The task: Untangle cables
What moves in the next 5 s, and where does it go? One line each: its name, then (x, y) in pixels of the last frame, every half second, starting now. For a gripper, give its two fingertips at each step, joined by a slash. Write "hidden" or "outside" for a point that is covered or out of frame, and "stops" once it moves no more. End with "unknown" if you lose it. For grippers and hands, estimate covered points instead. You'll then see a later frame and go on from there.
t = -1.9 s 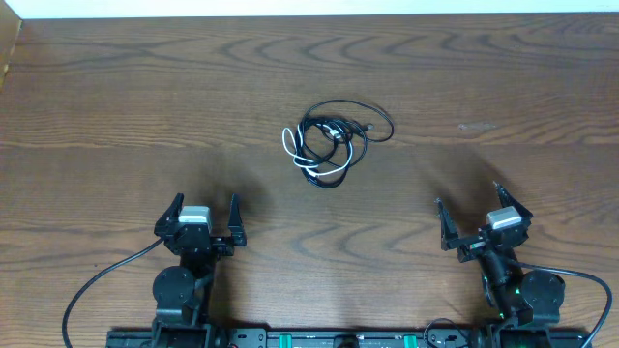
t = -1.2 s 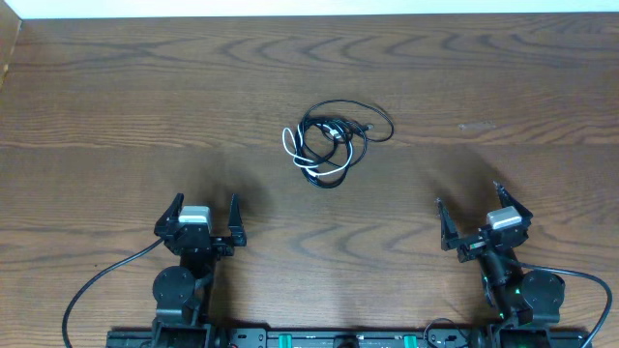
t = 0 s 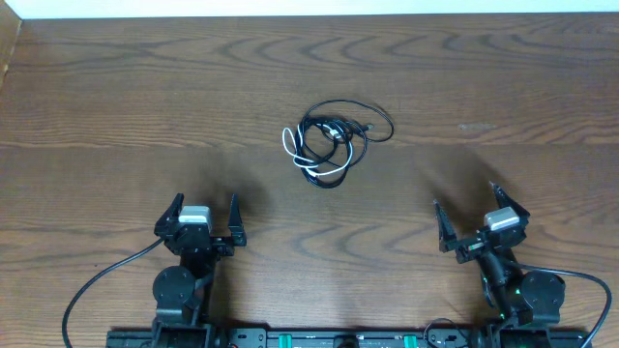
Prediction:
robot's left gripper: (184, 197)/(234, 197) (200, 197)/(248, 203) (205, 176)/(254, 184) (207, 147)/(258, 155) (222, 127)/(270, 134) (226, 124)/(272, 129) (283, 151)/(317, 149) (283, 158)/(310, 148) (285, 160)/(302, 151) (294, 167)/(306, 159) (302, 168)/(308, 164)
robot's right gripper: (439, 205)/(491, 187) (427, 213)/(475, 190) (433, 207)/(483, 180) (431, 168)/(479, 141) (428, 135)/(469, 112) (424, 140)/(463, 120) (426, 141)/(466, 124) (428, 142)/(468, 130) (426, 145)/(467, 137) stops

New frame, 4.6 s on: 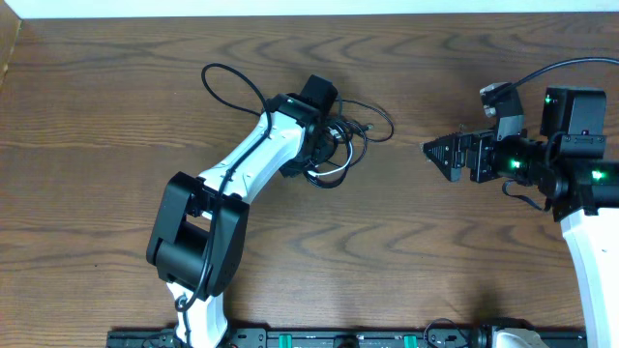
black cable: (335, 141) (338, 144) (332, 134) (320, 136) (308, 138) (313, 135) (319, 132) (316, 135) (316, 135) (315, 138) (316, 144)
white cable: (314, 152) (319, 155) (334, 133) (328, 130) (322, 127) (329, 123) (336, 119) (329, 120) (328, 120) (326, 124) (321, 133)
robot's left gripper: (295, 167)/(306, 160) (305, 166)/(306, 166) (311, 107)/(313, 107) (311, 88)/(313, 87) (331, 98)/(333, 97) stops
robot's right gripper: (426, 147)/(466, 139) (426, 148)/(467, 140) (426, 147)/(466, 140) (409, 141)/(446, 126) (390, 113)/(416, 103) (367, 111)/(389, 111) (364, 112)/(382, 114) (362, 104)/(377, 109) (359, 101)/(374, 108) (349, 90)/(363, 97) (342, 99)/(352, 105)

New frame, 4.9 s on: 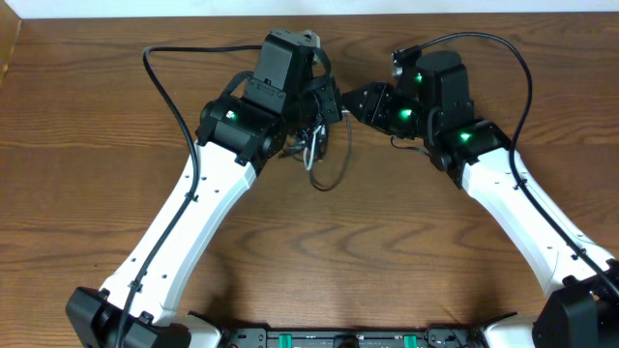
black cable: (315, 144) (318, 145) (326, 143) (326, 142) (326, 142) (327, 132) (311, 131) (310, 146) stops
white cable: (320, 133) (322, 130) (329, 130) (330, 129) (332, 128) (338, 125) (336, 142) (336, 151) stops
robot's left gripper: (333, 97)/(335, 97) (329, 95)/(330, 94) (328, 96)/(330, 95) (328, 96)/(330, 96) (328, 96)/(330, 96) (330, 92)/(332, 91) (294, 62)/(296, 62) (258, 77)/(260, 76) (304, 103)/(312, 103) (311, 126)/(330, 129) (310, 125)/(325, 129)
robot's right gripper: (343, 98)/(353, 104) (340, 102)/(353, 110) (347, 107)/(361, 117) (347, 121)/(363, 128) (342, 110)/(352, 116) (355, 130)/(355, 130) (375, 138)/(375, 138) (407, 149)/(408, 149) (390, 145)/(413, 150) stops

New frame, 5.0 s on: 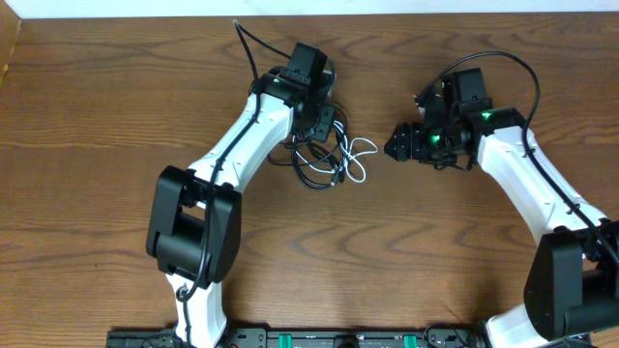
black cable: (312, 149) (316, 146) (323, 145) (324, 147) (324, 148) (324, 162) (329, 153) (322, 182) (322, 177) (323, 174) (328, 174)
white cable: (339, 152) (341, 149) (345, 152) (347, 154) (347, 154) (346, 162) (339, 135) (333, 165) (330, 161) (329, 160) (334, 160)
robot's left gripper: (310, 125)/(325, 129) (317, 121)/(319, 122) (319, 123)/(324, 124) (316, 126)/(327, 129) (318, 130)/(326, 132) (317, 141)/(319, 141) (335, 126)/(337, 127) (342, 129)/(343, 130) (264, 124)/(277, 121) (275, 158)/(288, 156) (283, 163)/(294, 161)
robot's right gripper: (387, 149)/(414, 153) (387, 149)/(415, 153) (386, 149)/(415, 153) (386, 149)/(415, 152) (386, 149)/(415, 152) (379, 139)/(406, 141) (358, 122)/(379, 117) (357, 125)/(370, 126) (367, 128)/(387, 134) (367, 131)/(390, 136) (359, 136)/(384, 140)

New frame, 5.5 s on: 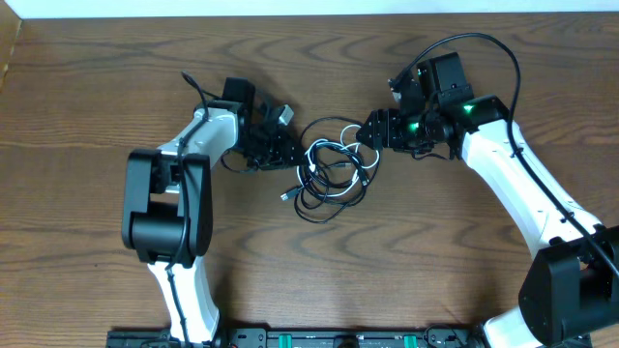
black cable: (333, 174) (348, 175) (344, 169) (339, 165) (335, 161) (336, 162) (336, 160) (344, 162) (346, 164) (343, 166) (341, 169)
white cable: (339, 160) (356, 165) (357, 155) (349, 145) (339, 134) (338, 134) (334, 129) (341, 138) (346, 145) stops
robot's left gripper: (296, 165)/(306, 163) (324, 168)/(326, 168) (332, 149)/(333, 149) (336, 130)/(337, 130) (334, 130)/(335, 130) (333, 130)/(334, 129) (333, 130)/(334, 129) (331, 133)/(332, 133) (322, 136)/(323, 136) (326, 137)/(327, 137) (328, 138)/(329, 137)
robot's right gripper: (358, 136)/(385, 140) (358, 137)/(385, 140) (353, 135)/(376, 137) (347, 123)/(360, 126) (349, 123)/(360, 127) (339, 128)/(346, 131) (340, 130)/(341, 130) (355, 119)/(355, 119) (420, 102)/(420, 102) (366, 121)/(377, 122) (340, 132)/(350, 133)

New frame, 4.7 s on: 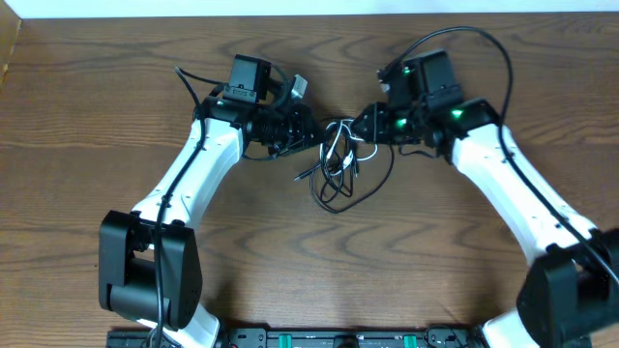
black cable: (342, 167) (341, 169) (342, 170) (345, 170) (347, 169) (343, 170) (343, 172) (342, 173) (340, 171) (346, 170) (355, 168)
robot's left gripper: (327, 138)/(328, 137) (328, 138)/(329, 137) (328, 138)/(329, 137) (328, 138)/(329, 137) (323, 141)/(325, 141) (320, 148)/(322, 147) (328, 143)/(329, 142) (326, 146)/(327, 146) (316, 151)/(317, 151) (302, 154)/(323, 149) (300, 155)/(325, 149)
robot's right gripper: (352, 127)/(363, 128) (334, 134)/(345, 135) (331, 142)/(337, 143) (337, 141)/(337, 141) (353, 132)/(353, 132) (369, 133)/(370, 133) (369, 130)/(386, 130) (359, 152)/(373, 145) (361, 150)/(373, 144) (362, 148)/(362, 148) (368, 104)/(368, 104)

